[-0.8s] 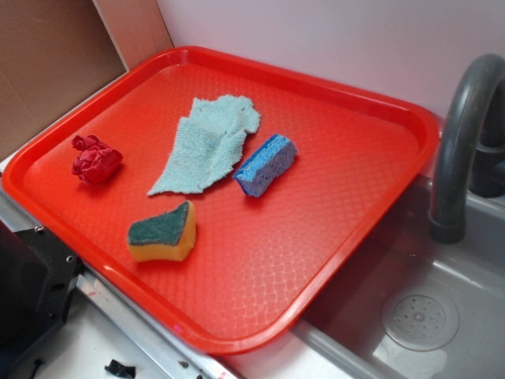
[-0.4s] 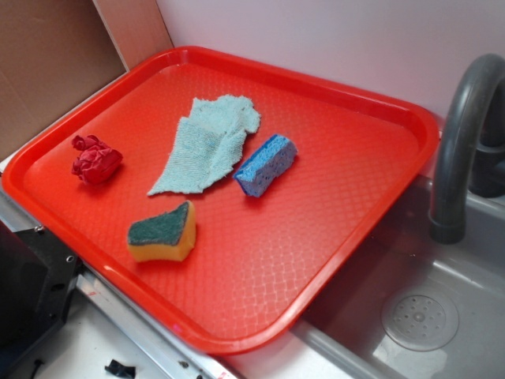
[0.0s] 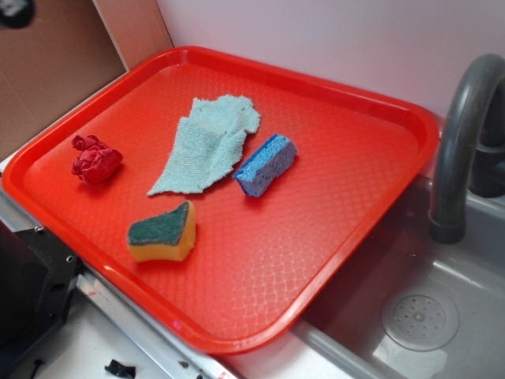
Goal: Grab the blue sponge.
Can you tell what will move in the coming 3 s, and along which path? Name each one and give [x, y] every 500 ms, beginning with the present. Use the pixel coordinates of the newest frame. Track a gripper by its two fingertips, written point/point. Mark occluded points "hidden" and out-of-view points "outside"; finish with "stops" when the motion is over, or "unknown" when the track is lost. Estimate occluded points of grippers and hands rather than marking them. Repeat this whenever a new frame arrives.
blue sponge: [265, 165] [265, 165] [265, 165] [265, 165] [230, 141] [174, 96] [109, 32]
robot's right gripper: outside/[24, 14] [137, 87]/[203, 89] [229, 144]/[290, 157] [256, 153]/[309, 168] [279, 161]/[314, 173] [209, 98]/[232, 103] [118, 10]/[139, 11]

